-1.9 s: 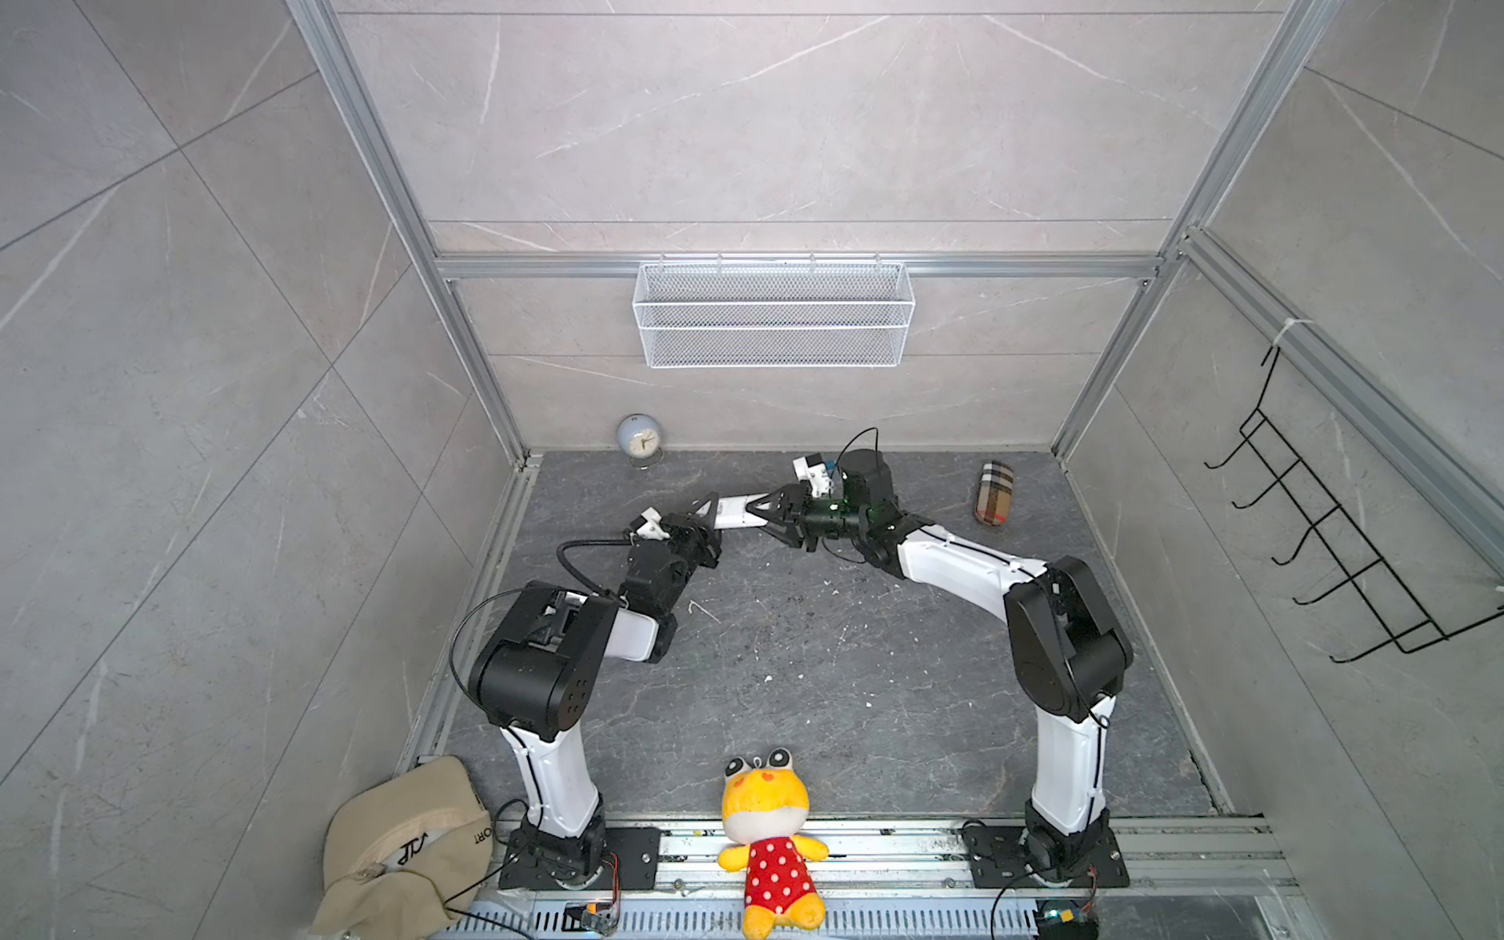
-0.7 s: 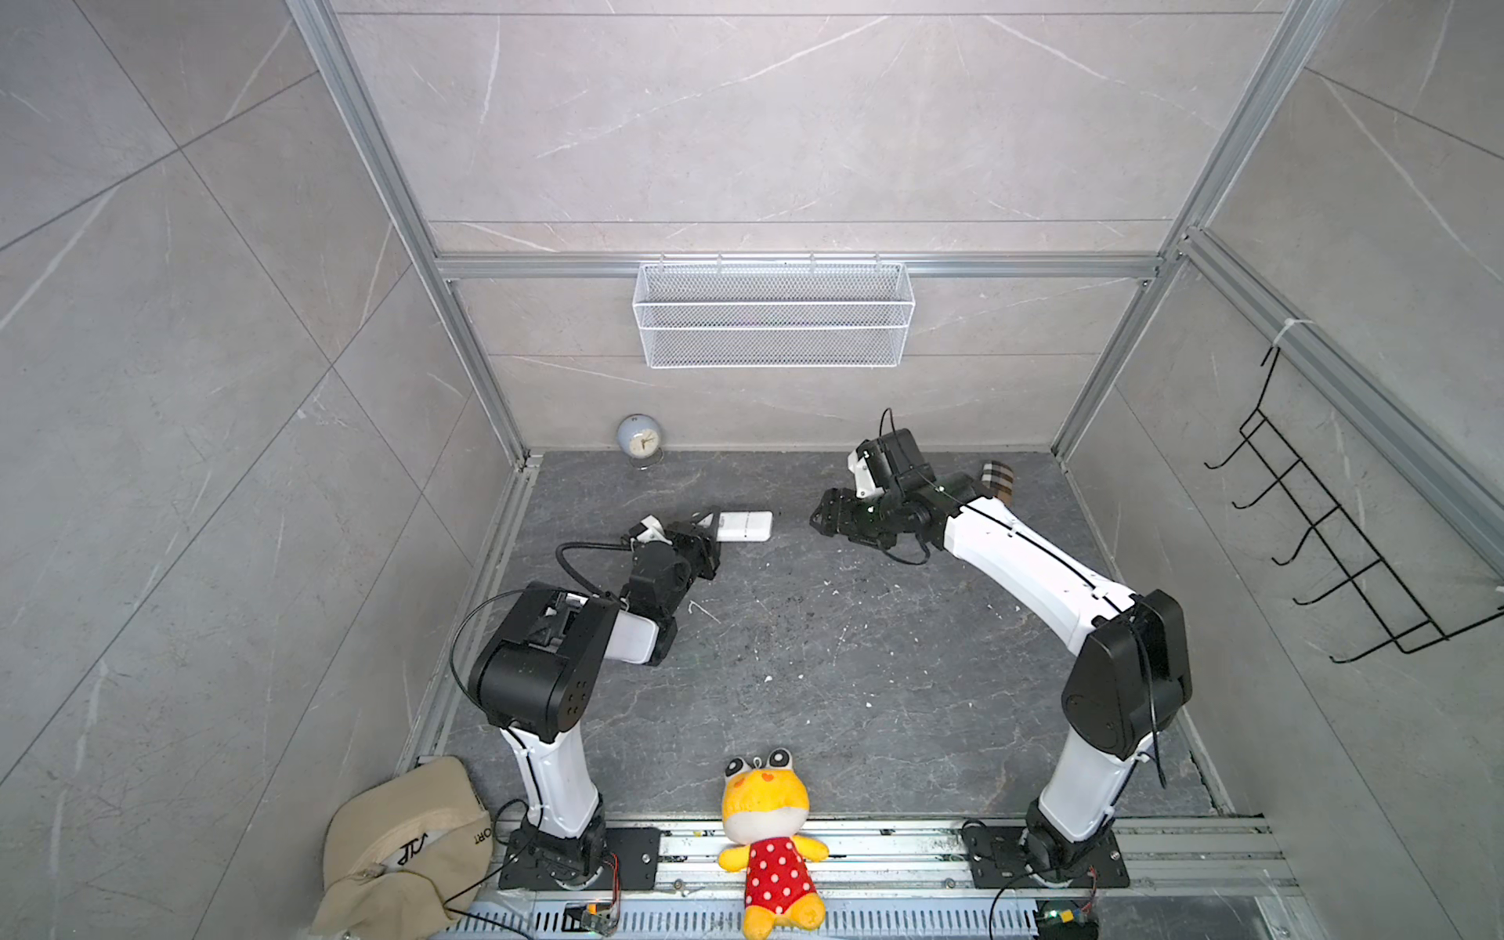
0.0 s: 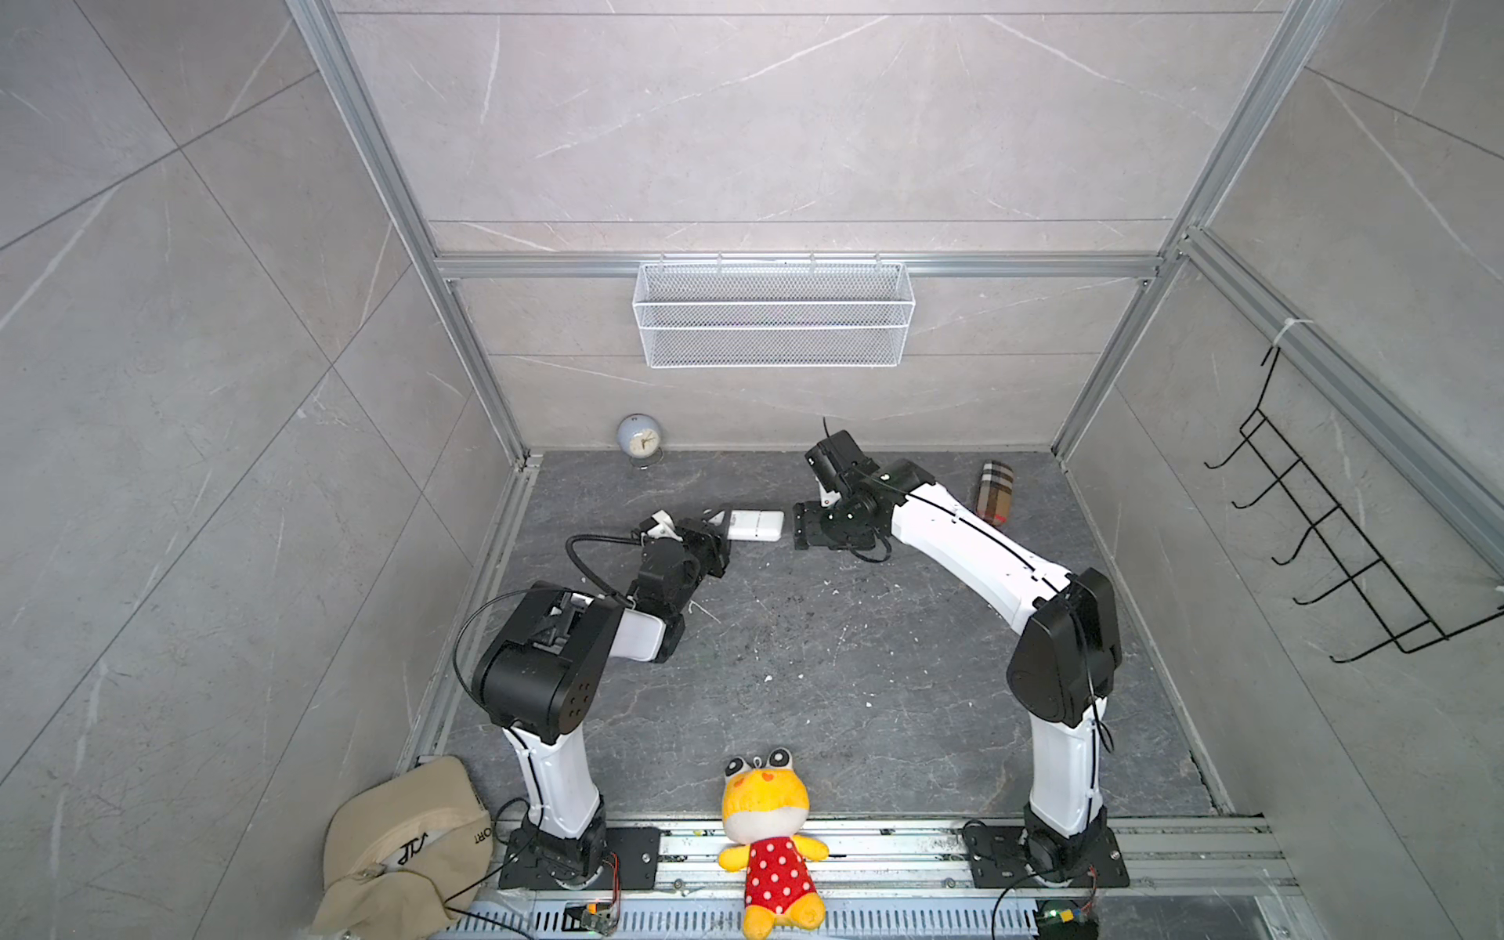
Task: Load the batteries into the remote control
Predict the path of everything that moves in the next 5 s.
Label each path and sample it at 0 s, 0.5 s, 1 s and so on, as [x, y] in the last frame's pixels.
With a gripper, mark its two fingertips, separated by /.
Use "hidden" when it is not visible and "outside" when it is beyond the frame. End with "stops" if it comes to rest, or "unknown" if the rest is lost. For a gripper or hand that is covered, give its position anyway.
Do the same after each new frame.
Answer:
robot's right gripper: [796, 537]/[841, 537] [796, 538]/[841, 536] [798, 539]/[843, 534] [793, 536]/[839, 529] [794, 537]/[840, 528] [806, 561]/[855, 551] [799, 540]/[847, 533] [802, 547]/[850, 537] [818, 523]/[854, 540] [785, 493]/[798, 518] [769, 506]/[777, 524]

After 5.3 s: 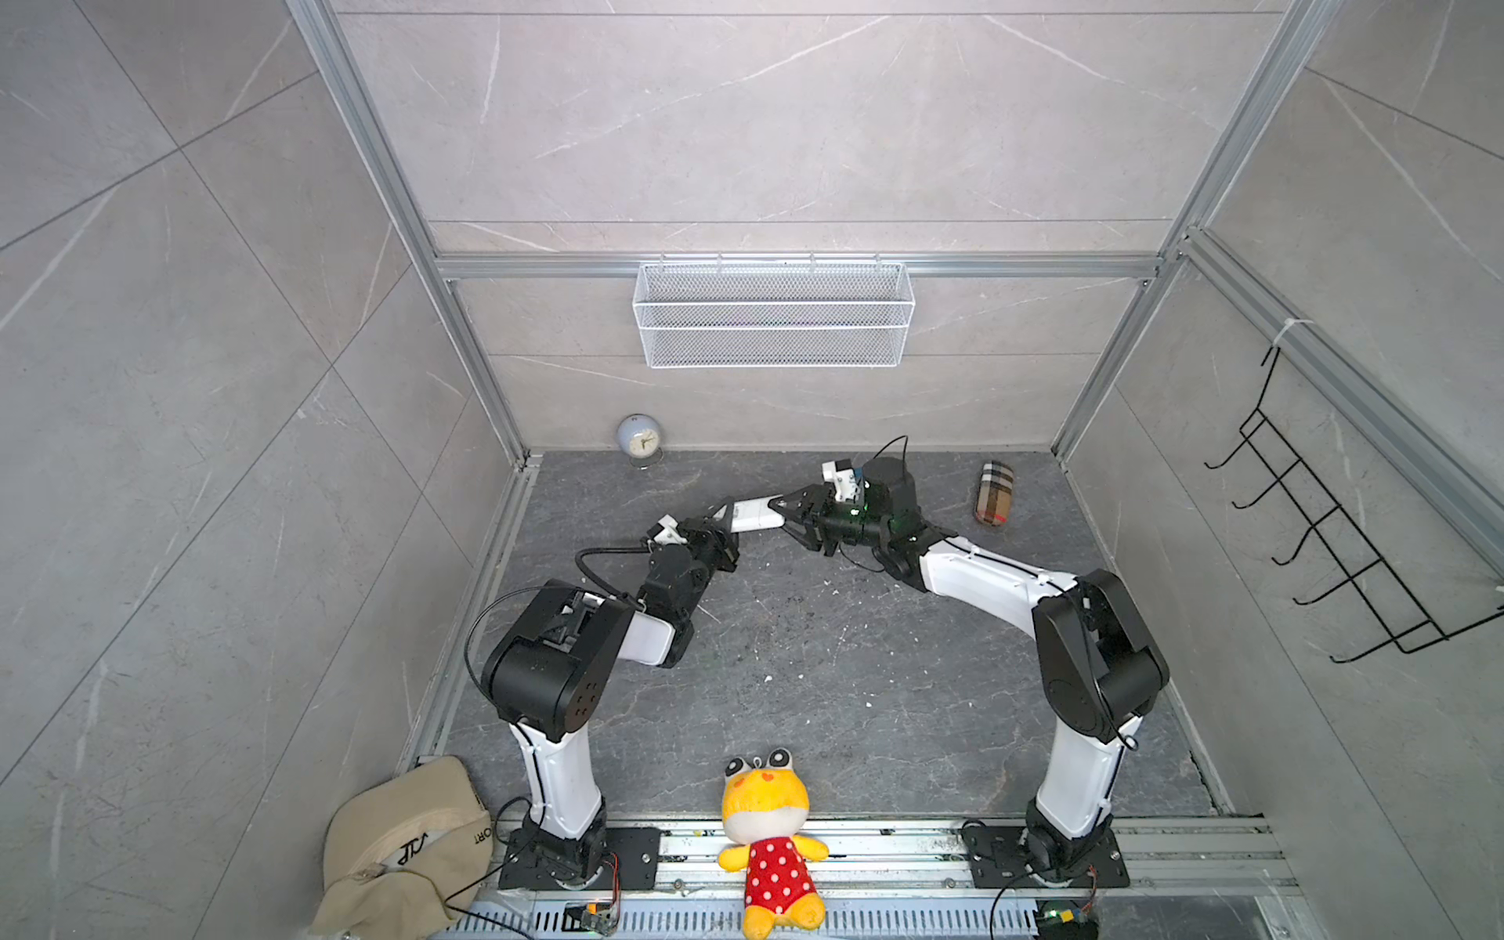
white remote control: [750, 517] [750, 517] [750, 518] [754, 532] [762, 538] [764, 539] [765, 540] [766, 540] [771, 537] [792, 523] [794, 519]
robot's left gripper: [736, 506]/[733, 500] [737, 510]/[734, 503] [737, 511]/[734, 505] [739, 521]/[736, 514] [756, 522]/[756, 514] [763, 529]/[763, 521] [764, 525]/[765, 517] [764, 526]/[765, 518] [762, 537]/[767, 500] [743, 531]/[751, 493] [756, 522]/[757, 489]
robot's right gripper: [768, 504]/[775, 520] [766, 513]/[769, 520] [764, 512]/[770, 523] [778, 514]/[817, 526] [767, 539]/[804, 527] [757, 547]/[793, 528] [760, 554]/[793, 536] [760, 555]/[784, 541] [761, 553]/[784, 542] [795, 527]/[815, 536] [783, 516]/[794, 535]

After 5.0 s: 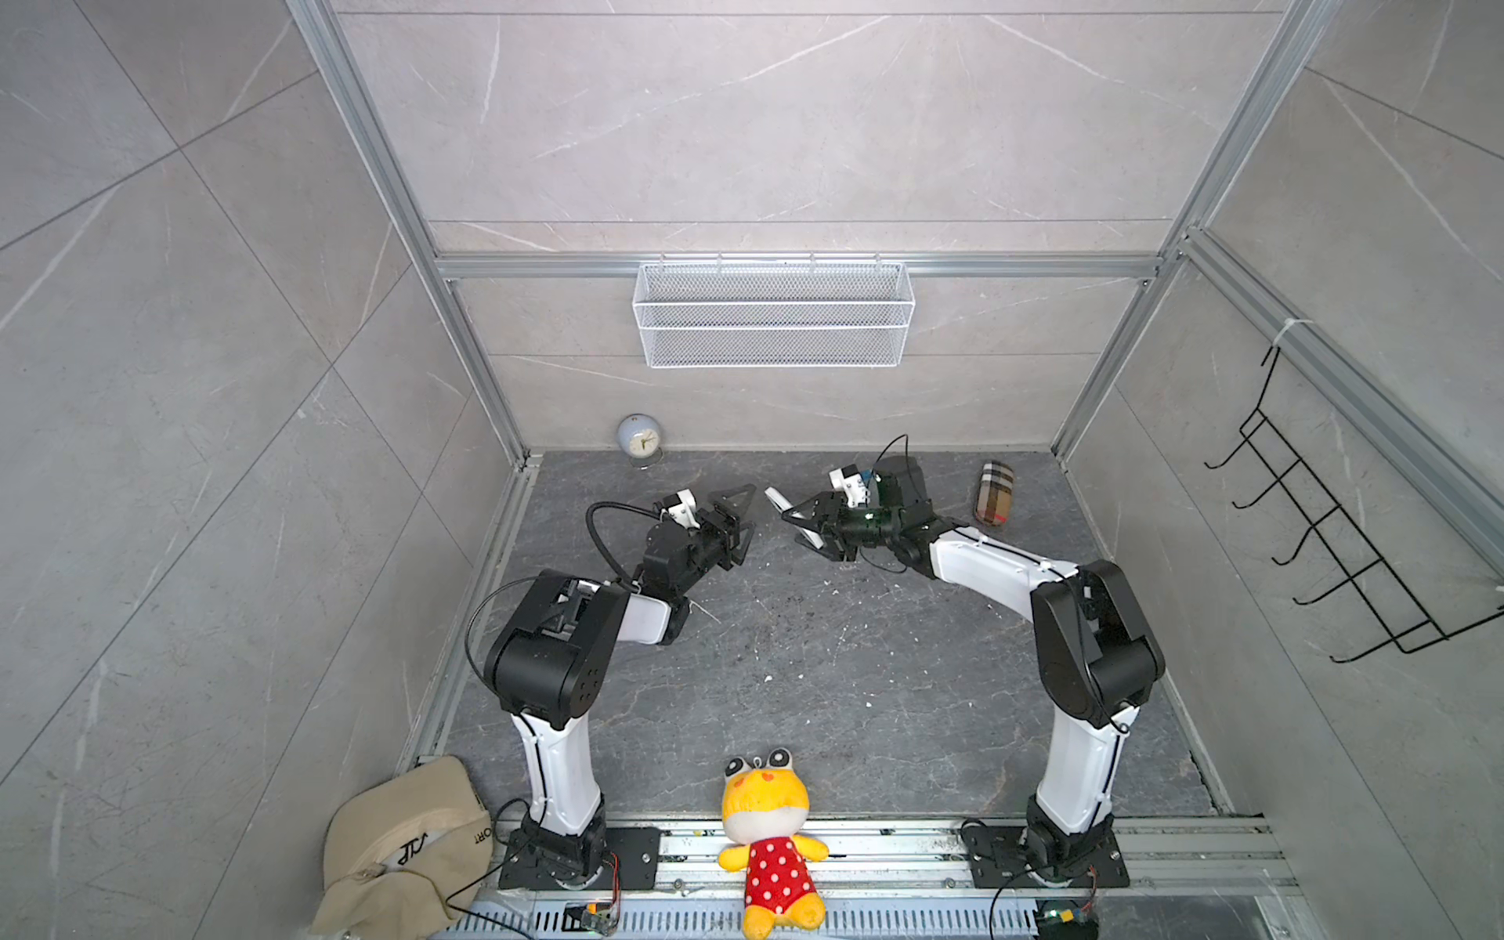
white remote control: [794, 519] [786, 515] [779, 511] [775, 509] [773, 509] [771, 521] [756, 547] [730, 582] [720, 598] stops
robot's left gripper: [756, 523]/[756, 489] [764, 509]/[764, 479] [769, 503]/[767, 474] [769, 496]/[766, 473] [767, 494]/[763, 473] [765, 503]/[763, 482] [754, 524]/[771, 504] [712, 570]/[742, 562] [703, 582]/[733, 580] stops
robot's right gripper: [783, 517]/[795, 536] [774, 503]/[782, 524] [764, 508]/[772, 529] [761, 503]/[769, 524] [758, 501]/[768, 527] [758, 509]/[777, 542] [811, 534]/[839, 558] [814, 545]/[845, 567] stops

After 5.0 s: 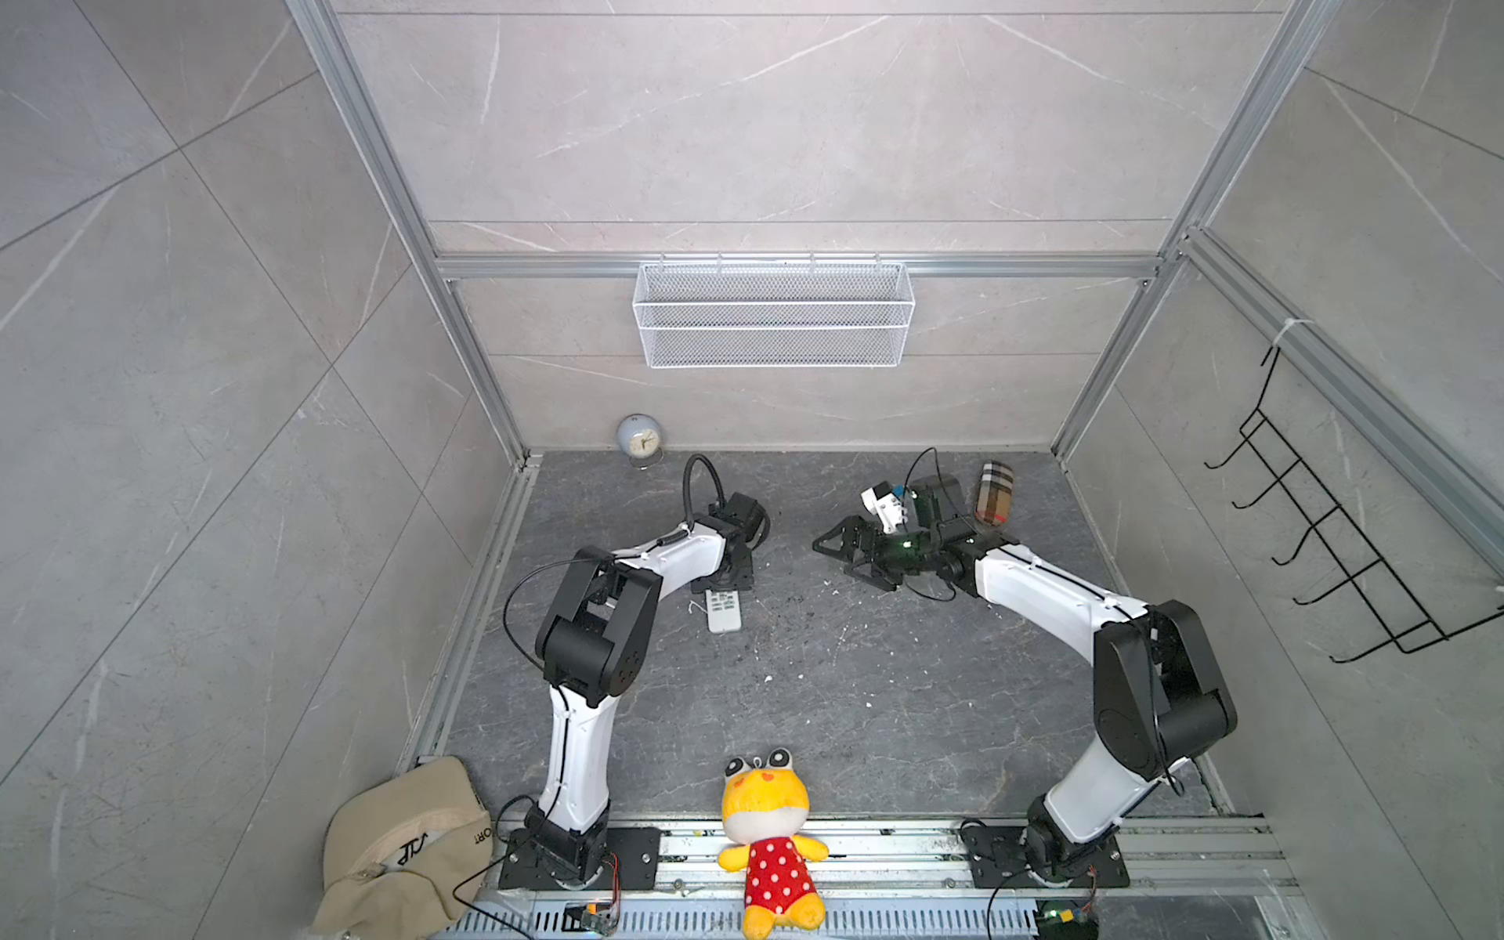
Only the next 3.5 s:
robot's left gripper: [705, 584]/[736, 581] [703, 584]/[738, 581] [678, 537]/[735, 529] [636, 557]/[698, 555] [606, 575]/[668, 577] [569, 617]/[630, 612] [561, 600]/[621, 592] [555, 596]/[614, 586]
robot's right gripper: [814, 546]/[844, 569] [815, 548]/[846, 570] [888, 499]/[938, 507] [937, 577]/[999, 579] [958, 579]/[1019, 584] stops

